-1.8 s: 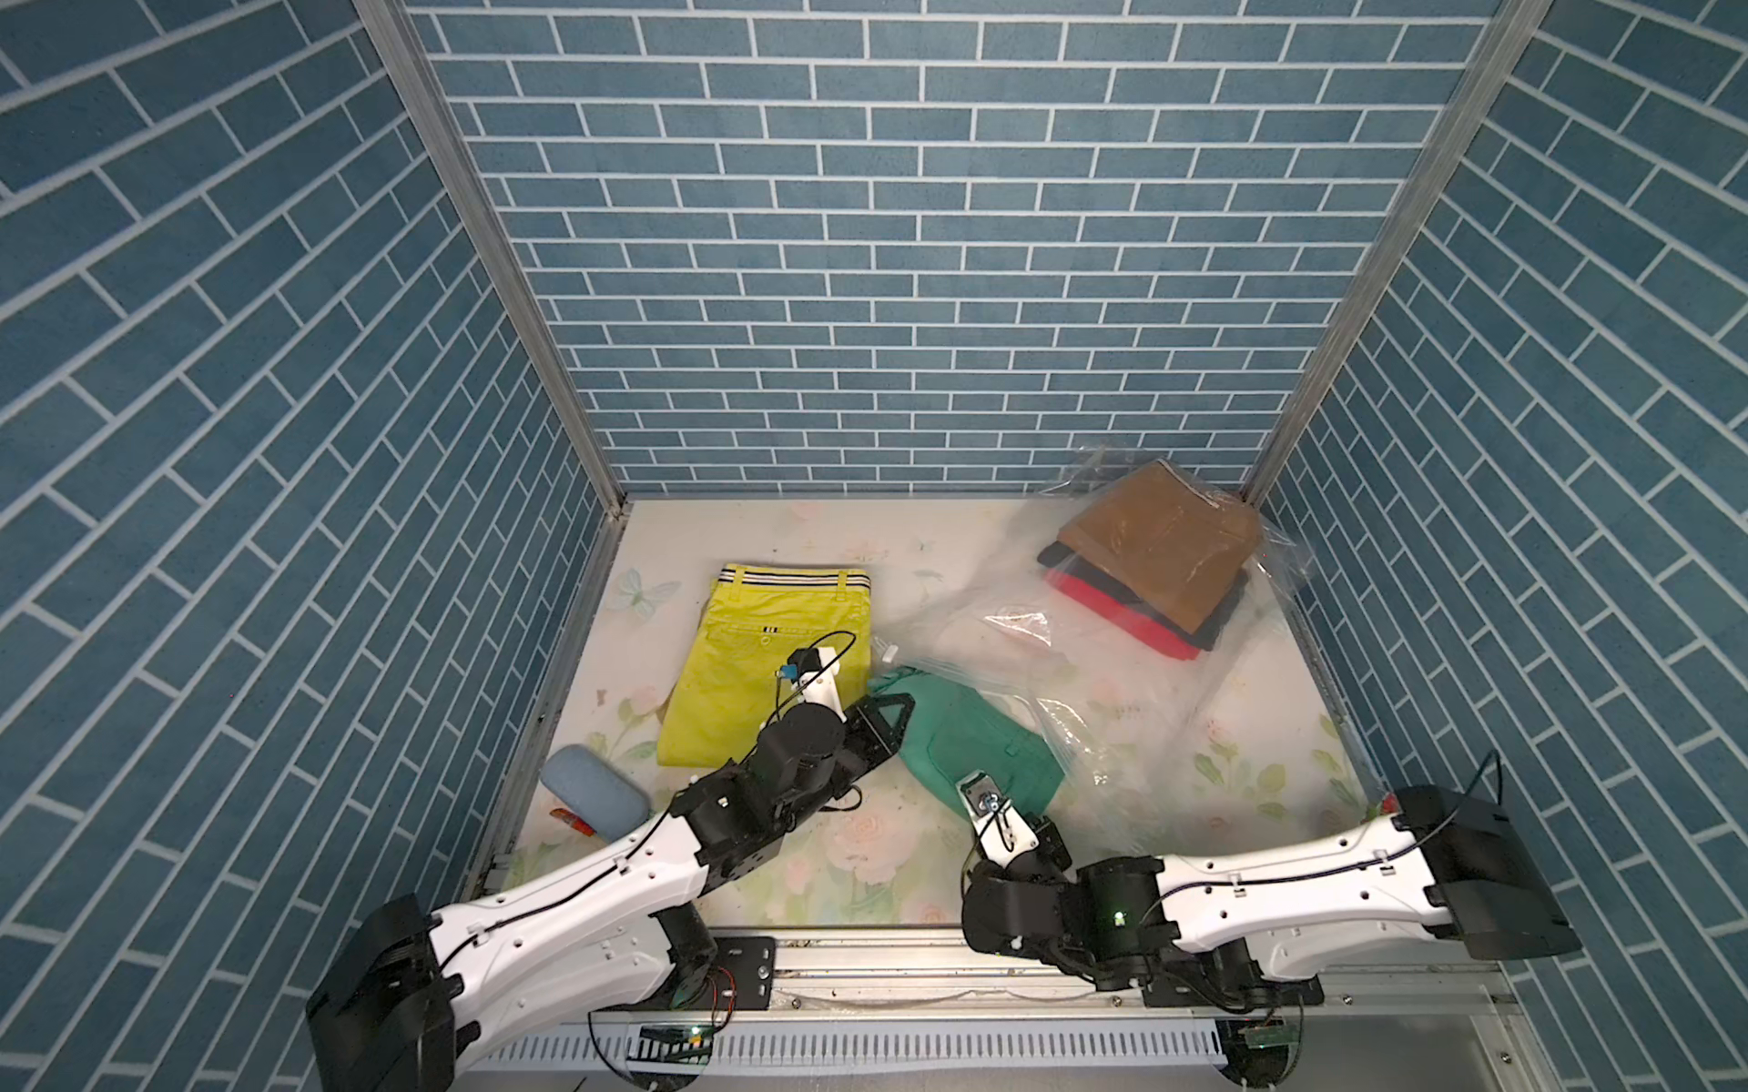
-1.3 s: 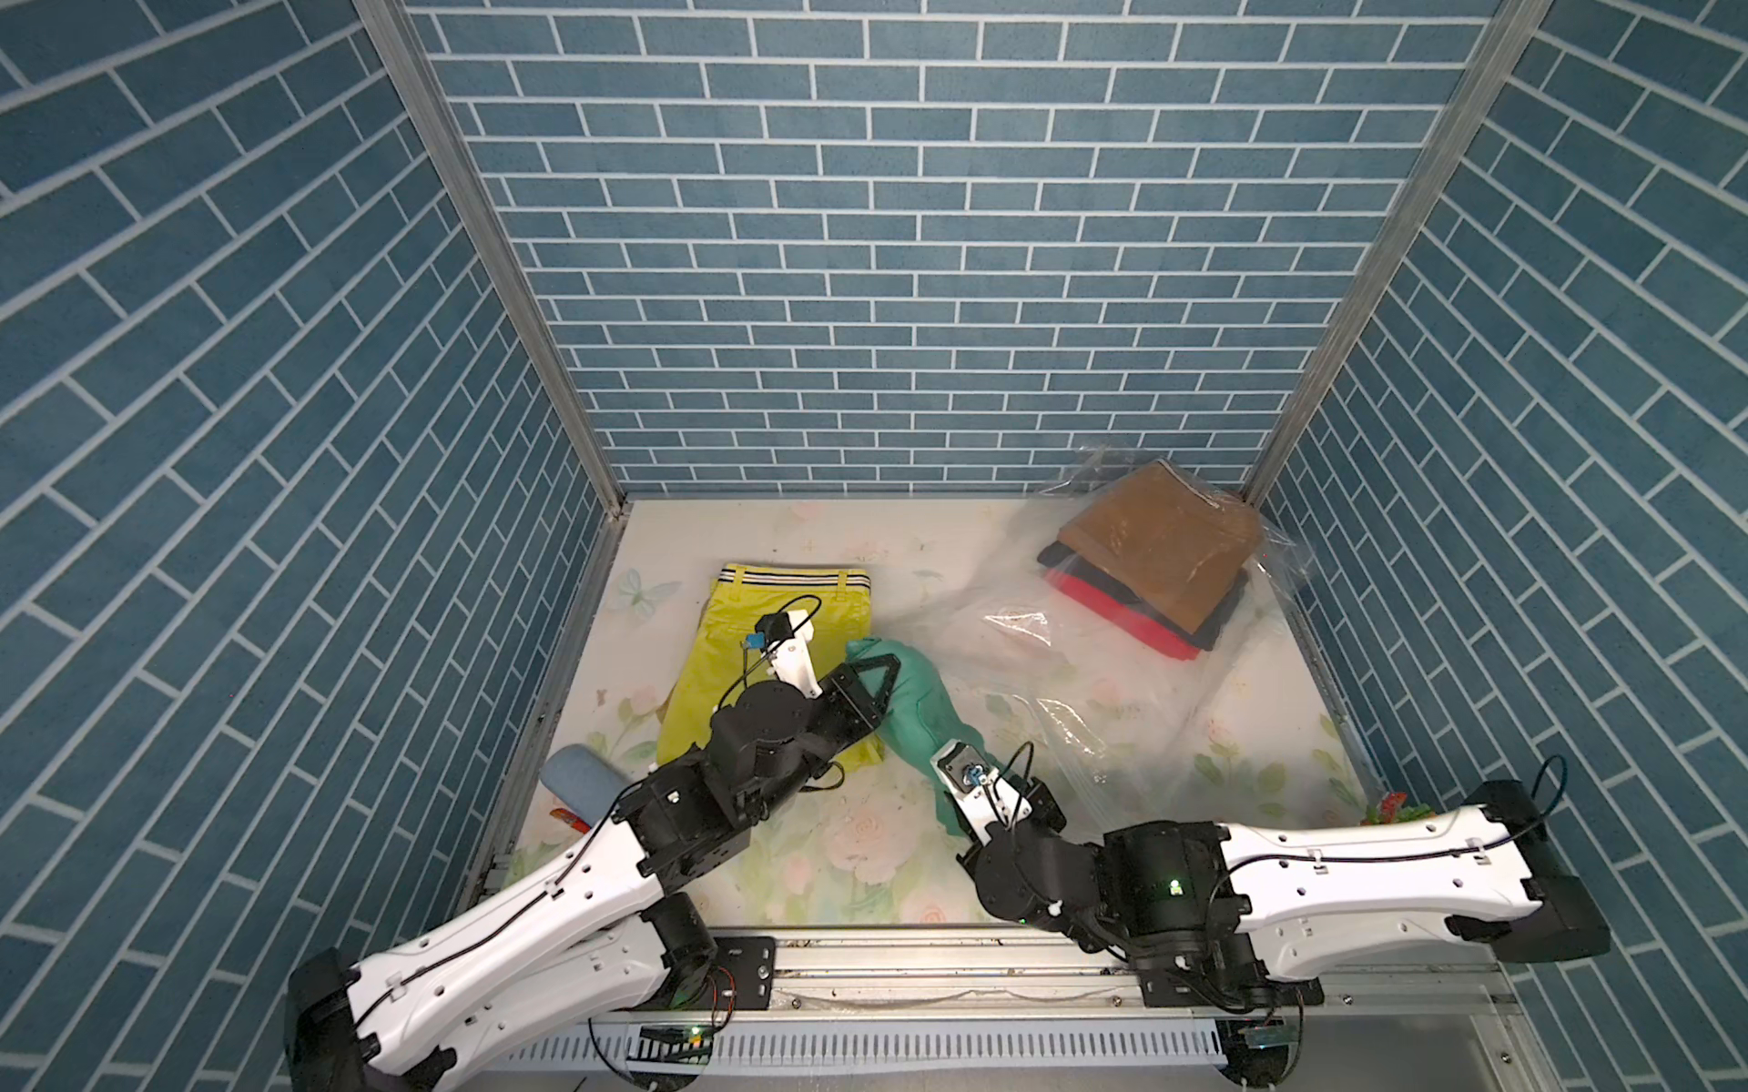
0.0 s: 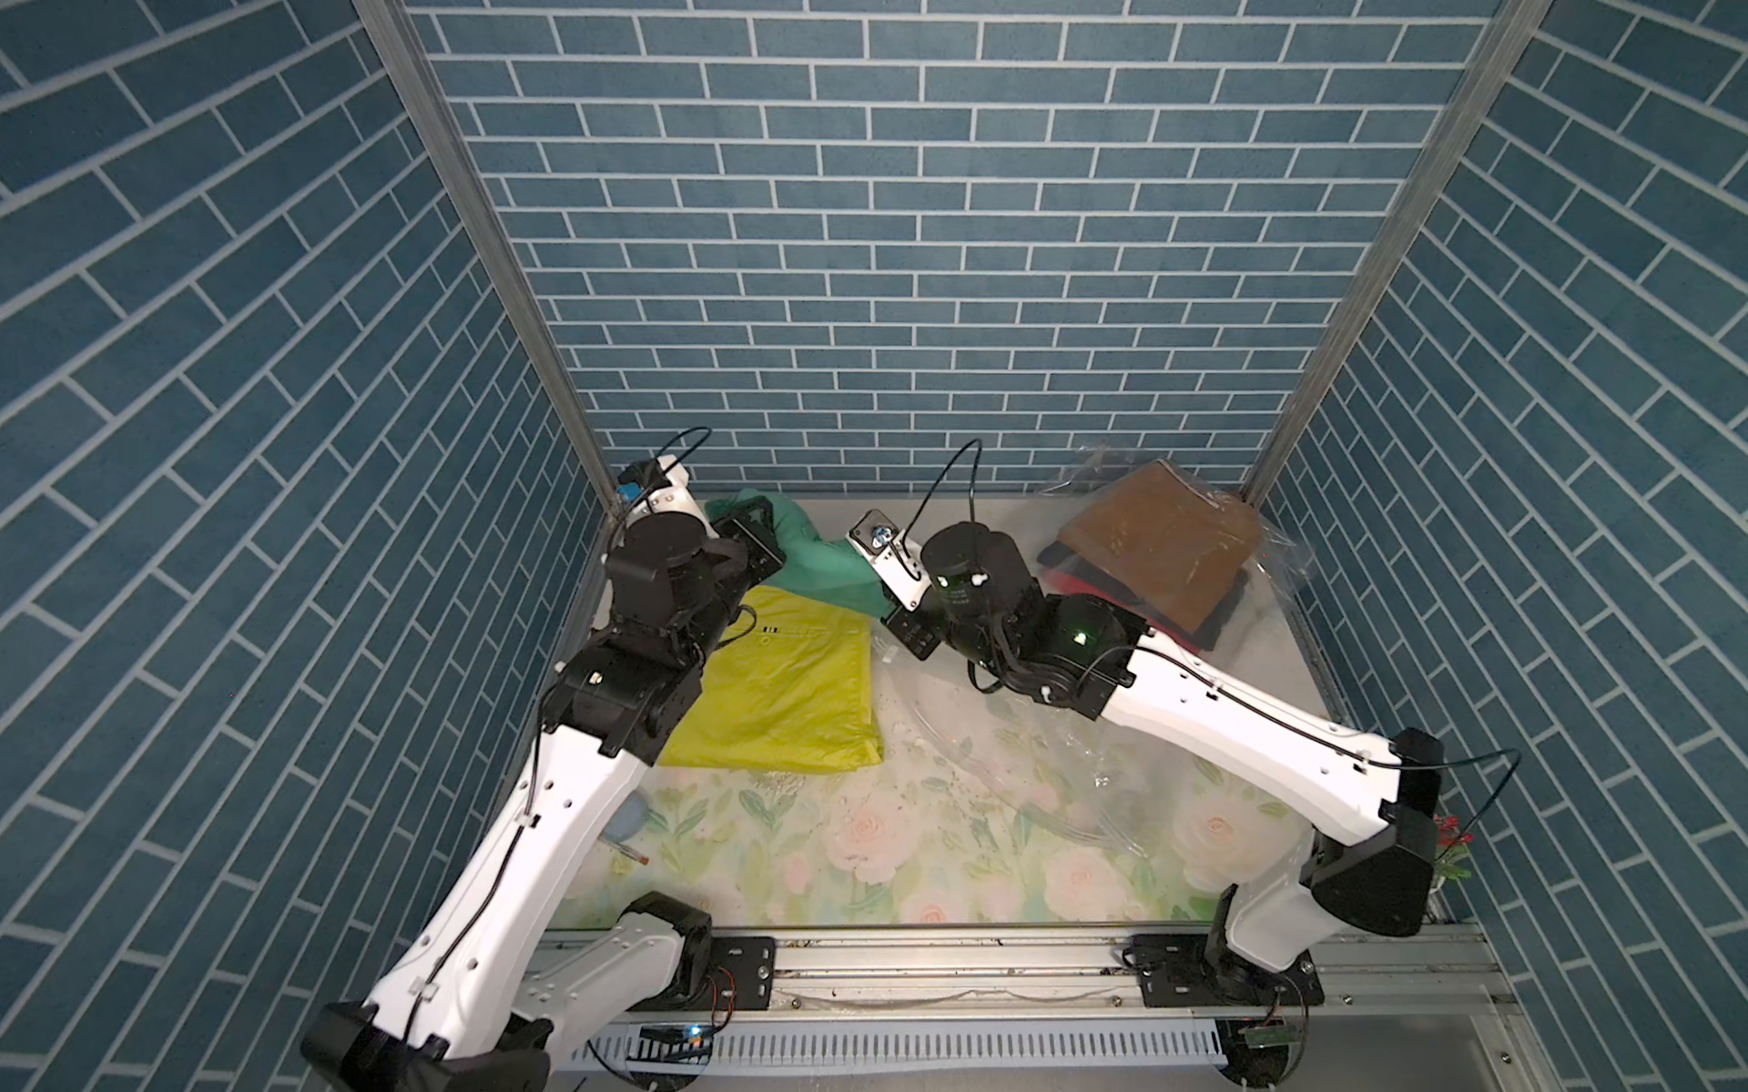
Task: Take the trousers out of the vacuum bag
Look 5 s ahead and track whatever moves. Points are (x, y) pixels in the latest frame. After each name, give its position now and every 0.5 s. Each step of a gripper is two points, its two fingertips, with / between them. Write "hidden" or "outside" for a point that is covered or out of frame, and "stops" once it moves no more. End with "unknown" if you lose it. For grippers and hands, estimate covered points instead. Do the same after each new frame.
green trousers: (803, 554) (784, 535) (784, 546) (784, 569) (793, 598) (797, 624) (797, 645) (797, 663) stops
robot's left gripper: (761, 507)/(767, 502) (731, 482)/(735, 477) (724, 503)/(728, 499) (721, 546)/(725, 541) (720, 607)/(724, 603) (713, 649)/(717, 645) (701, 696)/(725, 669) (678, 676)/(721, 636) (729, 646)/(769, 615) (703, 630)/(747, 608) (724, 655)/(731, 652)
robot's right gripper: (880, 578)/(887, 569) (850, 525)/(856, 517) (842, 517)/(848, 509) (842, 577)/(847, 569) (841, 635)/(846, 627) (836, 671)/(841, 662) (850, 710)/(868, 677) (895, 718)/(922, 684) (941, 701)/(974, 675) (991, 711)/(1028, 689) (1006, 711)/(1043, 690)

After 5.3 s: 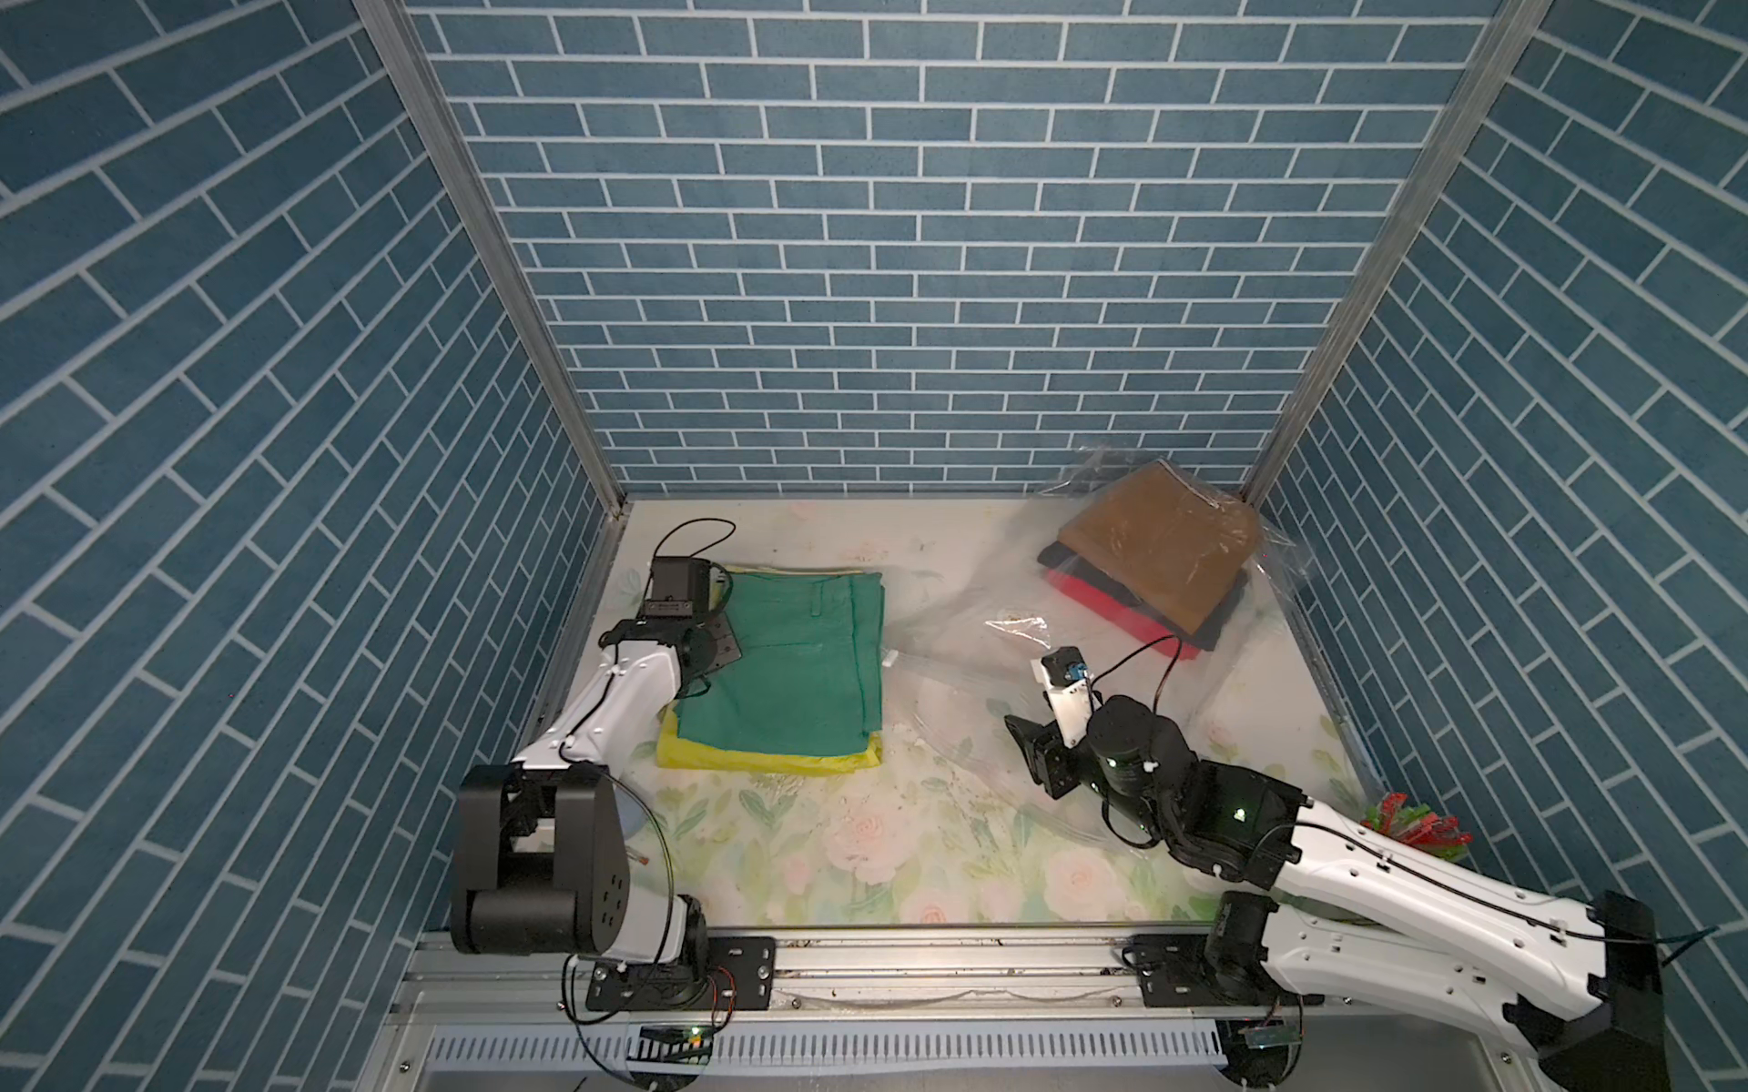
robot's left gripper: (706, 650)/(707, 650) (676, 650)/(728, 624) (779, 629)/(838, 616) (860, 709)/(914, 708) (924, 769)/(973, 777) (1006, 771)/(1047, 771) (1053, 751)/(1091, 748) (1066, 708)/(1103, 701) (1064, 638)/(1098, 621) (1060, 601)/(1085, 578) (1051, 583)/(1069, 558)
robot's right gripper: (1008, 719)/(1044, 698) (1009, 721)/(1048, 699) (1014, 738)/(1058, 712) (1028, 733)/(1061, 717) (1036, 689)/(1037, 688) (1039, 685)/(1040, 685) (1039, 684)/(1041, 683) (1032, 689)/(1033, 688) (1019, 689)/(1020, 689) (1011, 685)/(1012, 685) (999, 694)/(1000, 693)

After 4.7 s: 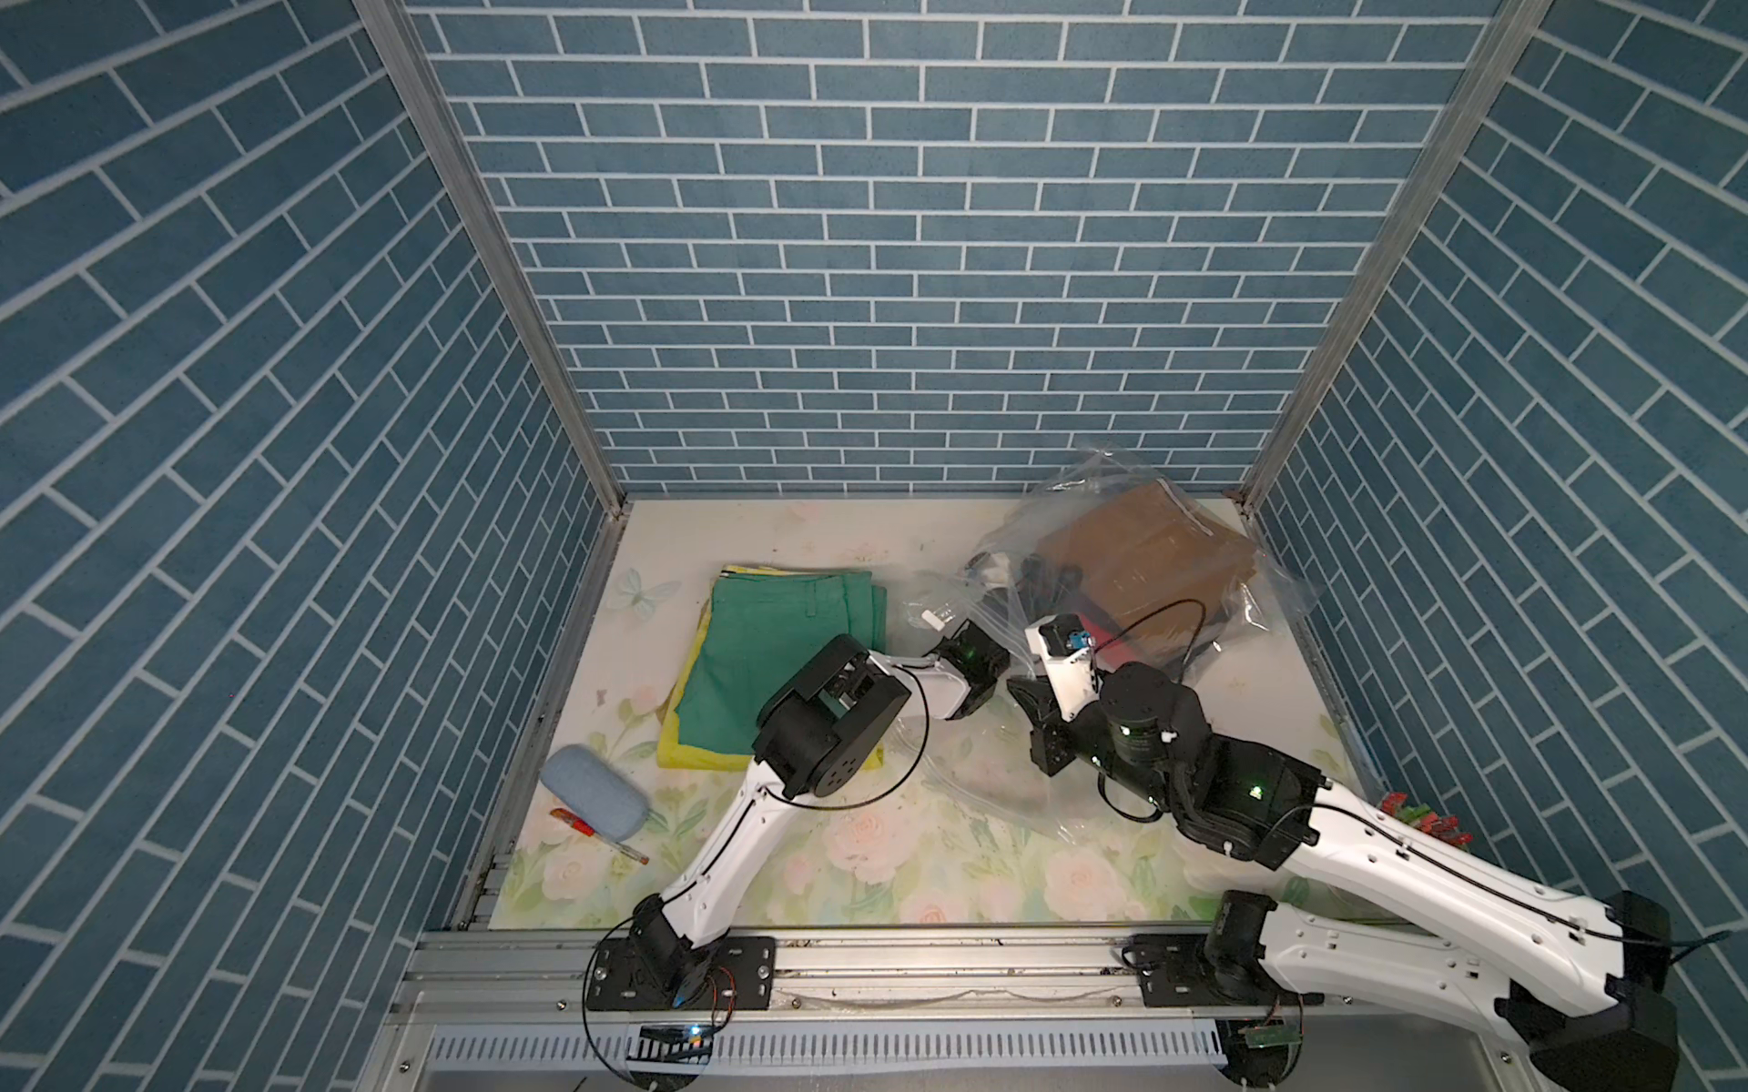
brown trousers: (1144, 568) (1142, 573) (1142, 573) (1137, 582) (1132, 592) (1125, 601) (1119, 610) (1108, 632) (1102, 646) (1097, 655) (1095, 659)
clear vacuum bag: (1095, 622) (1092, 625) (1092, 625) (1088, 628) (1083, 631) (1076, 635) (1069, 638) (1061, 648) (1055, 656) (1053, 668) (1052, 675)
dark grey trousers: (1128, 590) (1125, 595) (1125, 595) (1121, 603) (1116, 611) (1110, 620) (1104, 629) (1096, 647) (1091, 660) (1086, 668) (1084, 673)
red trousers: (1117, 609) (1114, 614) (1114, 614) (1108, 622) (1102, 630) (1095, 639) (1088, 648) (1078, 668) (1072, 682) stops
robot's left gripper: (1057, 592)/(1078, 567) (1051, 574)/(1066, 551) (1052, 569)/(1065, 548) (1052, 570)/(1062, 554) (1049, 575)/(1052, 570) (1039, 582)/(1042, 577) (1045, 580)/(1047, 575) (1043, 598)/(1045, 593) (1034, 617)/(1037, 612) (1021, 629)/(1024, 624) (1016, 635)/(1019, 630)
robot's right gripper: (1007, 686)/(1008, 685) (998, 696)/(999, 695) (997, 703)/(998, 702) (970, 737)/(971, 736) (962, 752)/(962, 751) (985, 720)/(985, 719) (1000, 711)/(1001, 710) (1017, 709)/(1018, 708) (1001, 716)/(1030, 699) (1073, 739)/(1105, 747) (1118, 767)/(1148, 792)

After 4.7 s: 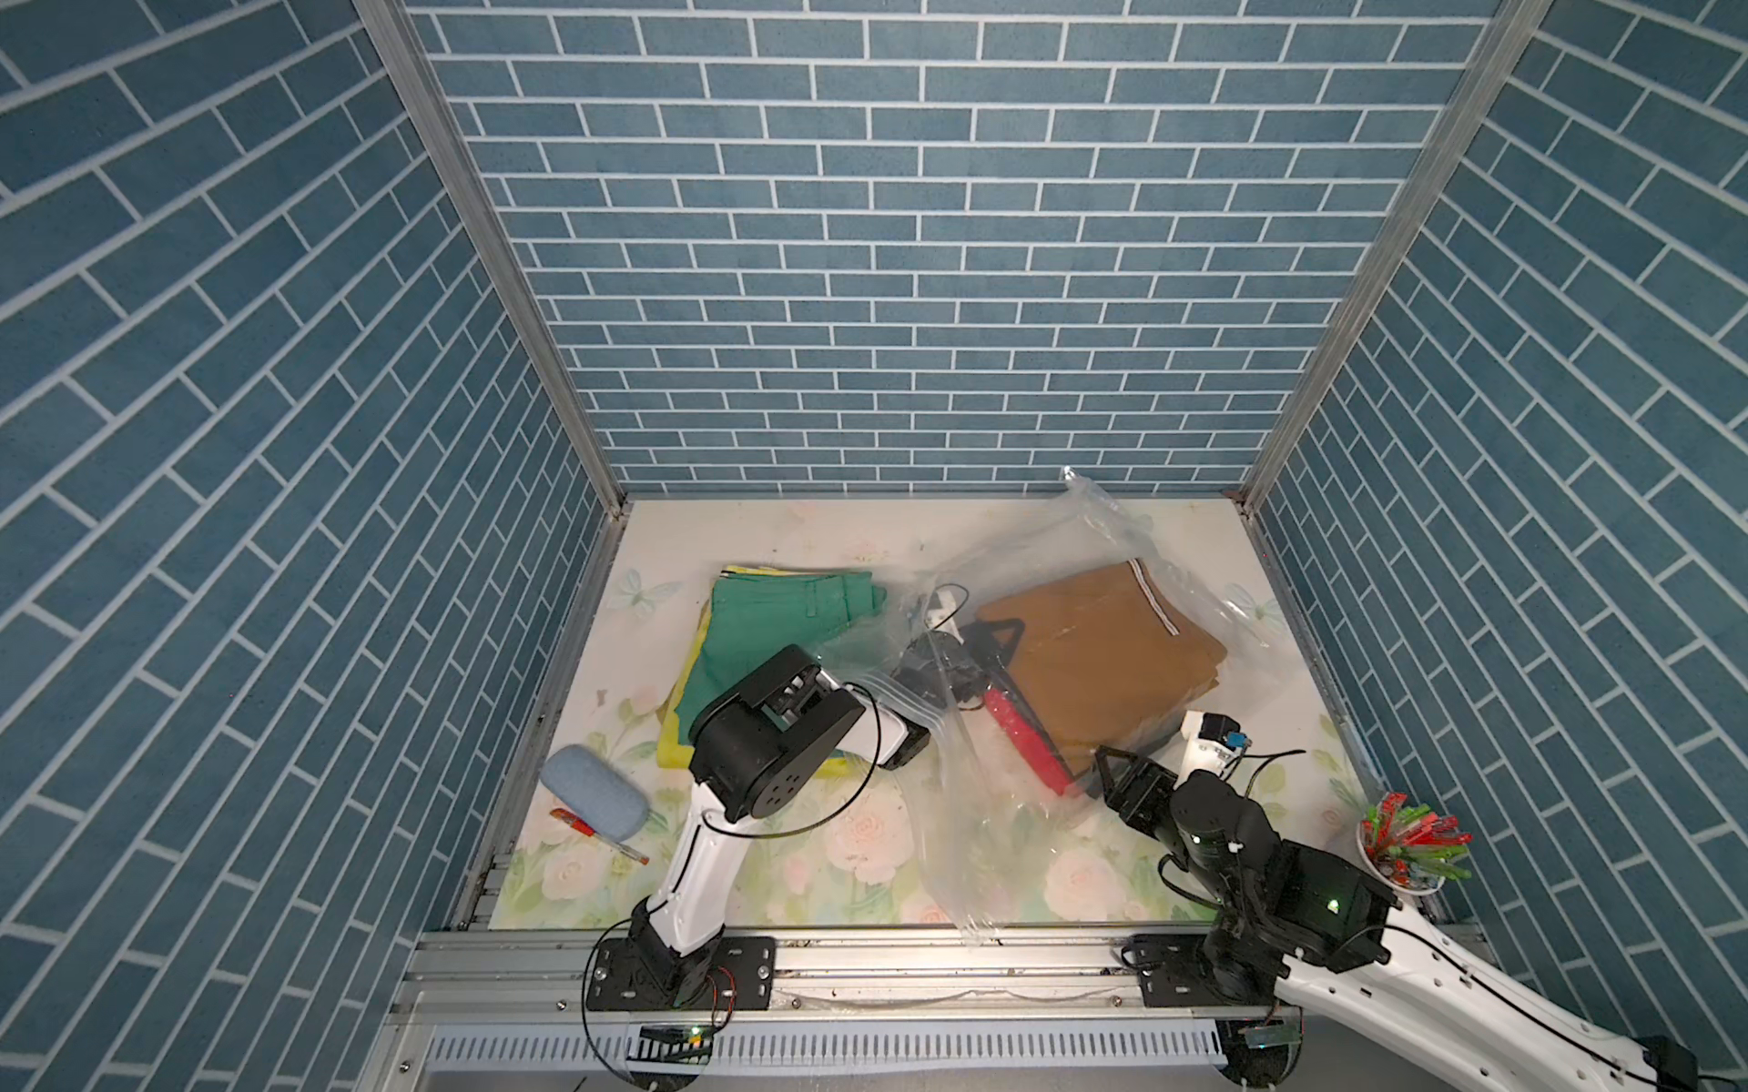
robot's left gripper: (1020, 630)/(1023, 625) (1016, 635)/(1019, 631) (1015, 637)/(1018, 632) (1015, 637)/(1017, 633) (1013, 640)/(1016, 635) (1013, 640)/(1016, 635) (1017, 636)/(1019, 631) (1020, 637)/(1023, 632) (1028, 666)/(1031, 661) (1022, 691)/(1025, 686) (1008, 696)/(1011, 690)
robot's right gripper: (1098, 752)/(1130, 770) (1127, 770)/(1152, 795) (1115, 754)/(1128, 774) (1110, 767)/(1126, 787) (1105, 772)/(1124, 794) (1102, 769)/(1116, 785) (1108, 763)/(1111, 767) (1118, 746)/(1120, 750) (1137, 737)/(1139, 740) stops

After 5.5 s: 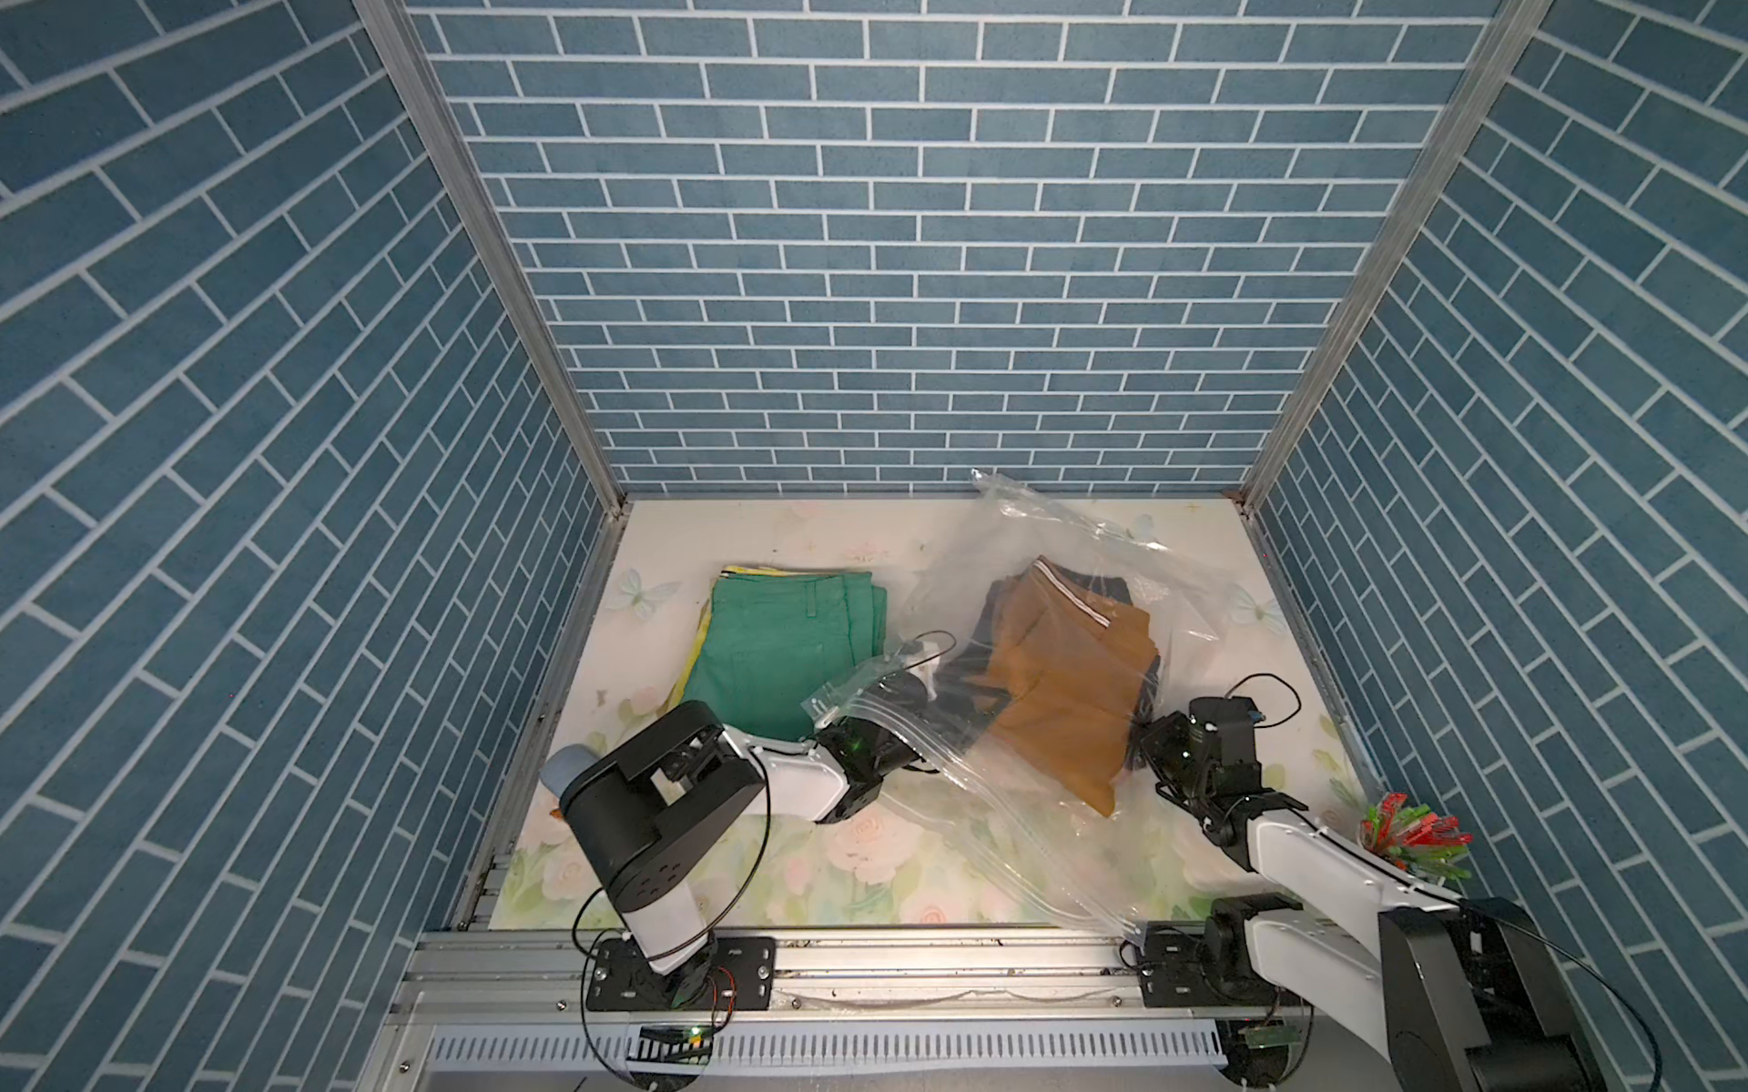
brown trousers: (1065, 682) (1062, 710) (1084, 718) (1110, 690) (1101, 655) (1081, 675) (1074, 694) (1076, 698) (1076, 703) (1060, 724) (1030, 754)
clear vacuum bag: (1041, 696) (1041, 699) (1060, 707) (1086, 685) (1096, 648) (1078, 655) (1060, 669) stops
dark grey trousers: (1062, 661) (1057, 661) (1073, 663) (1098, 653) (1114, 639) (1091, 639) (1076, 642) stops
red trousers: hidden hidden hidden hidden (1101, 674) hidden hidden (1060, 685) stops
robot's left gripper: (1006, 704)/(1009, 699) (1000, 740)/(1005, 736) (1028, 760)/(1034, 757) (1059, 716)/(1064, 713) (1032, 653)/(1036, 649) (999, 686)/(1003, 682) (1007, 723)/(1011, 719) (1021, 728)/(1025, 725) (1031, 723)/(1033, 718) (1005, 752)/(1007, 747) (976, 773)/(980, 770)
robot's right gripper: (1146, 728)/(1148, 731) (1154, 724)/(1155, 727) (1170, 718)/(1171, 720) (1182, 711)/(1183, 713) (1147, 710)/(1148, 712) stops

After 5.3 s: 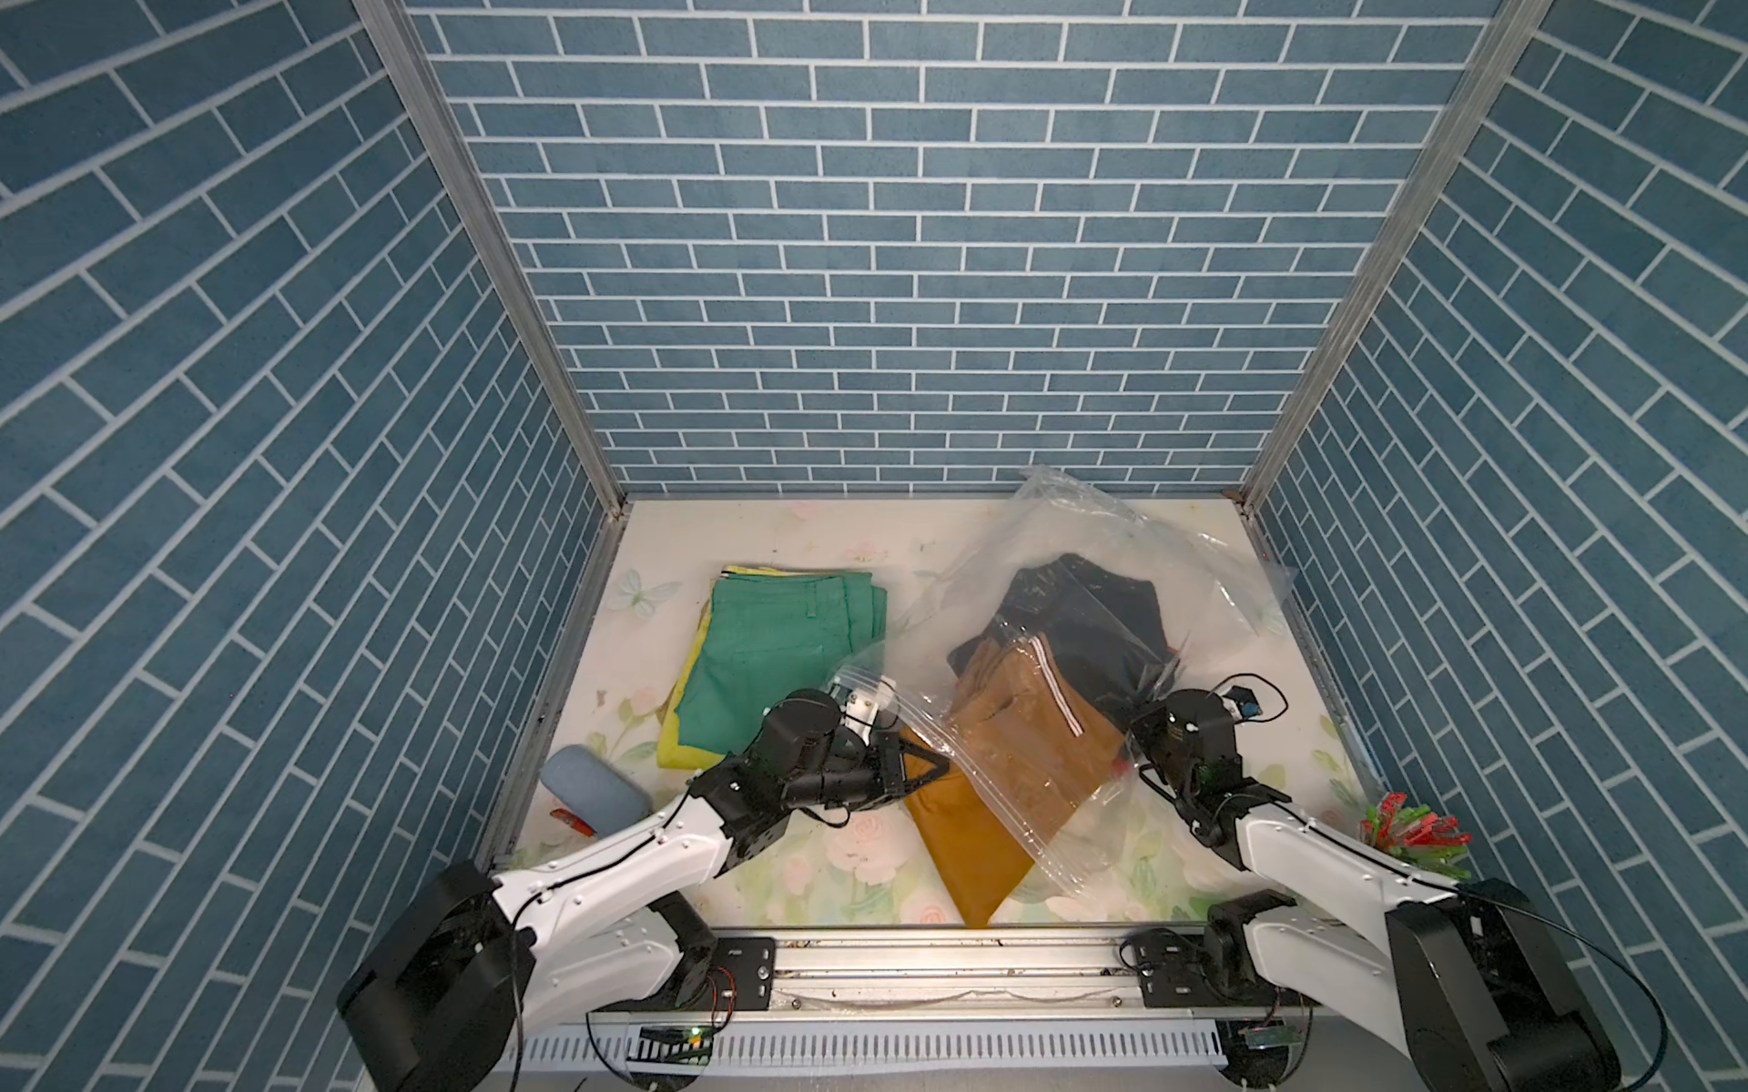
brown trousers: (1011, 773) (982, 808) (979, 818) (977, 820) (973, 787) (970, 753) (964, 729) stops
clear vacuum bag: (1062, 674) (1068, 662) (1083, 661) (1098, 660) (1095, 656) (1092, 652) (1084, 631) stops
dark grey trousers: (1068, 644) (1068, 637) (1078, 629) (1087, 622) stops
red trousers: (1060, 685) (1062, 675) (1074, 666) (1084, 658) stops
robot's left gripper: (943, 770)/(948, 767) (912, 787)/(917, 785) (910, 780)/(916, 780) (925, 755)/(932, 755) (937, 717)/(943, 715) (921, 680)/(927, 676) (920, 659)/(925, 654) (920, 653)/(925, 648) (921, 651)/(925, 646) (920, 651)/(925, 646) (903, 659)/(906, 653)
robot's right gripper: (1143, 706)/(1144, 707) (1158, 687)/(1158, 688) (1194, 663)/(1195, 664) (1187, 584)/(1224, 616) (1093, 601)/(1139, 606) (1045, 697)/(1085, 689) (941, 786)/(990, 760) (896, 791)/(967, 773) (863, 787)/(938, 773) (887, 787)/(923, 780) (933, 800)/(942, 794)

